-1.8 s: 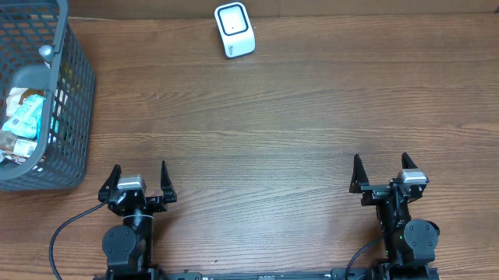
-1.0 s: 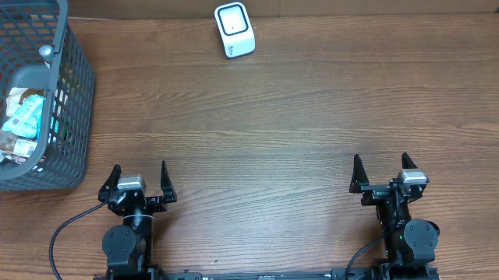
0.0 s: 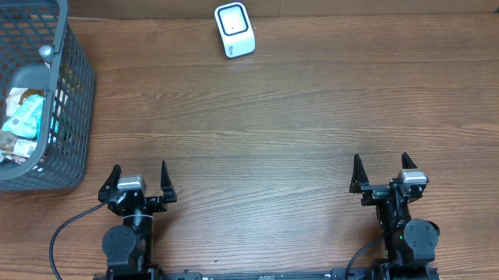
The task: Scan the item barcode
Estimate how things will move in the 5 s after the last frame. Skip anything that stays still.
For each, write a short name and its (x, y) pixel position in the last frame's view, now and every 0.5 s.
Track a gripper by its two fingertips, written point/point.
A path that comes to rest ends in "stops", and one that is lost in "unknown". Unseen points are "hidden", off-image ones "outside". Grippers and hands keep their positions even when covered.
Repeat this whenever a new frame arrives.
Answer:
robot's left gripper: (121, 166)/(163, 162) (121, 166)/(163, 162) (121, 166)/(163, 162) (121, 166)/(163, 162) (121, 166)/(163, 162) (121, 166)/(163, 162) (121, 166)/(163, 162) (122, 166)/(165, 163) (124, 160)/(167, 159) (110, 156)/(170, 174) (79, 142)/(151, 161)

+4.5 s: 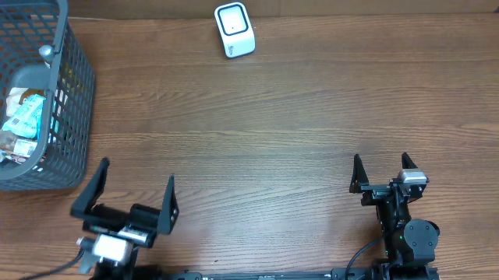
robot's left gripper: (110, 156)/(170, 174) (79, 142)/(151, 161) (107, 77)/(163, 94) (130, 79)/(174, 81) (23, 90)/(67, 65) outside/(5, 99) outside/(18, 115) (23, 142)/(51, 117) (42, 141)/(73, 121) (40, 139)/(74, 122) (47, 142)/(75, 127)

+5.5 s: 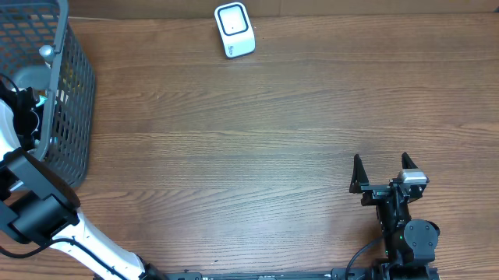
teal tissue pack: hidden hidden hidden (49, 136) (288, 193) (306, 191) (313, 190) stops
jar with green lid: hidden hidden hidden (6, 36) (163, 59) (224, 98) (263, 130) (277, 139) (286, 138) (296, 137) (307, 135)
robot's left gripper: (43, 143)/(72, 127) (43, 143)/(67, 131) outside/(1, 71) outside/(16, 28) (139, 60)/(171, 53) (222, 95)/(251, 93) (257, 132)/(282, 129) (266, 135)/(289, 129) (276, 138)/(299, 130) (285, 137)/(307, 128) (299, 135)/(320, 125)

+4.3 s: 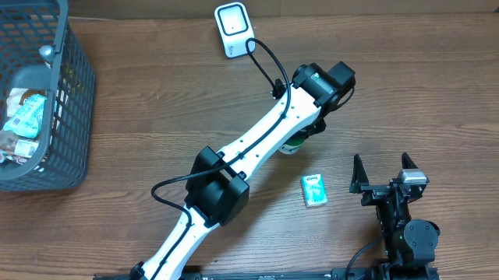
jar with green lid: (292, 138) (303, 136) (306, 138) (300, 143) (296, 144) (292, 143) (292, 143) hidden hidden hidden hidden
robot's left gripper: (280, 138)/(302, 130) (297, 134)/(318, 123) (296, 136)/(317, 126) (285, 144)/(319, 133) (278, 134)/(310, 141) (278, 133)/(314, 142) (290, 126)/(329, 135) (304, 153)/(342, 168) (301, 153)/(340, 163) (305, 148)/(346, 159) (257, 168)/(301, 178)

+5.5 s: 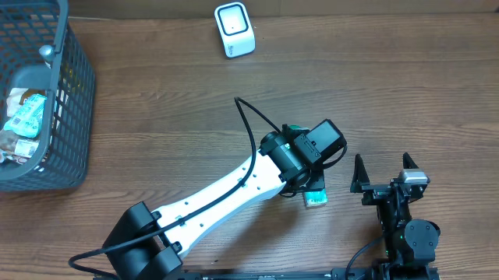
robot's left gripper: (294, 182)/(312, 180) (306, 179)/(317, 176) (304, 185)/(319, 181) (301, 190)/(314, 186) (299, 189)/(312, 185) (295, 188)/(318, 184) (303, 185)/(327, 184) (303, 185)/(330, 190) (299, 183)/(323, 190) (305, 183)/(321, 188) (287, 187)/(299, 192)

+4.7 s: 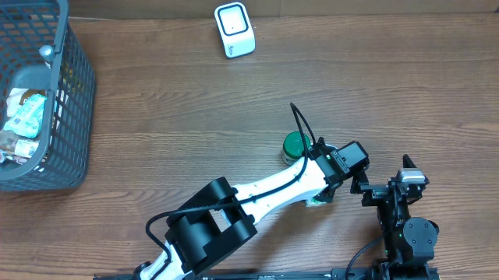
teal tissue pack: (313, 190) (299, 193) (290, 195) (290, 195) (290, 195) (289, 195) (265, 175) (236, 154) hidden hidden hidden
robot's left gripper: (302, 185)/(313, 189) (277, 187)/(287, 193) (251, 162)/(266, 166) (262, 174)/(294, 181) (267, 187)/(301, 191) (276, 191)/(289, 190) (257, 177)/(270, 175) (207, 143)/(225, 140) (222, 122)/(236, 120) (230, 138)/(238, 137) (226, 142)/(237, 141)

